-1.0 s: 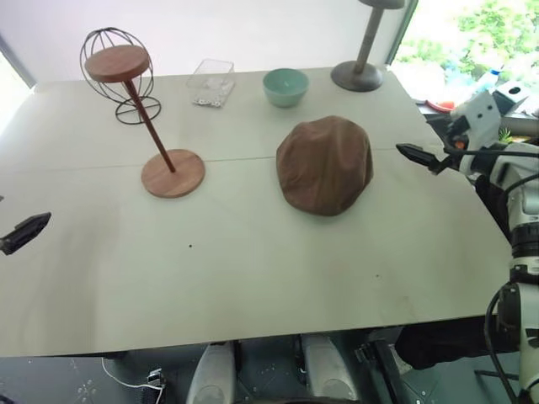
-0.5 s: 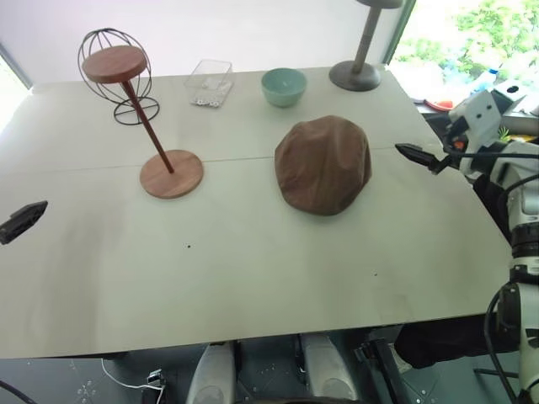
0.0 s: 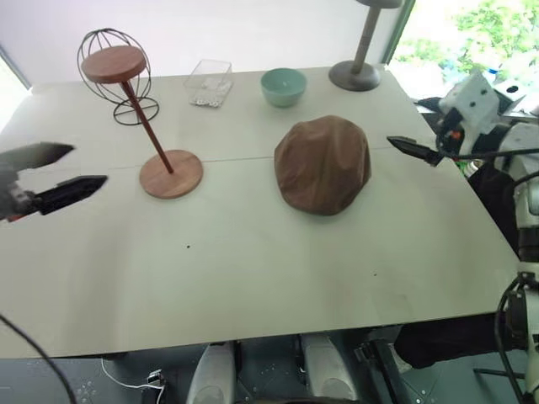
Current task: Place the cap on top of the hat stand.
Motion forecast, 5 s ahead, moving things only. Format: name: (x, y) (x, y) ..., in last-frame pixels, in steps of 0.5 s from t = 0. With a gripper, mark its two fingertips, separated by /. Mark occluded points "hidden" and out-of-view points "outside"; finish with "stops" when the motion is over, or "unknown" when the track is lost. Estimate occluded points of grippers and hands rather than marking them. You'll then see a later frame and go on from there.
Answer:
brown flat cap: (323, 166) (323, 166) (323, 166) (323, 166) (328, 164) (330, 158) (218, 28) (129, 22) (111, 74) (119, 89) (122, 90)
left gripper: (75, 147)/(109, 177) (174, 181)/(178, 226) (195, 178)/(195, 221) (199, 174)/(200, 216) (200, 175)/(202, 217) (184, 152)/(195, 194) outside outside outside outside (65, 112)/(38, 173)
right gripper: (390, 136)/(387, 139) (339, 200)/(330, 211) (328, 191)/(317, 219) (326, 173)/(318, 205) (327, 188)/(326, 194) (335, 173)/(334, 178) outside outside (127, 74)/(127, 82) (129, 70)/(136, 128) (189, 109)/(189, 169)

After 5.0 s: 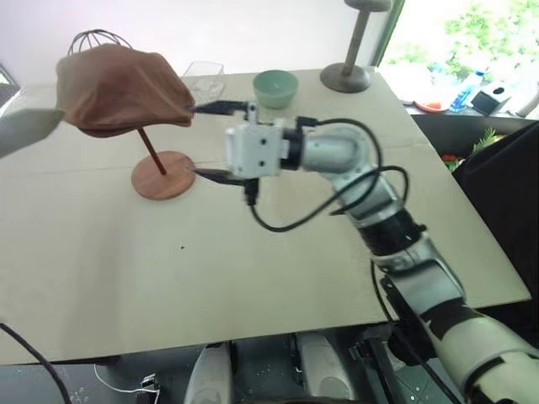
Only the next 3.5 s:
brown flat cap: (122, 90) (130, 89) (129, 85) (127, 84) (118, 81) (107, 57) (118, 92) (132, 98)
left gripper: (65, 112)/(38, 173) (89, 95)/(112, 156) (142, 97)/(166, 151) (146, 86)/(149, 106) (131, 89)/(128, 99) (84, 56)/(87, 74) (100, 108)/(96, 123) (48, 116)/(92, 167)
right gripper: (189, 109)/(189, 169) (292, 91)/(295, 129) (317, 82)/(316, 111) (320, 86)/(316, 112) (318, 89)/(314, 114) (326, 93)/(322, 119) (331, 97)/(326, 124) (326, 95)/(321, 120)

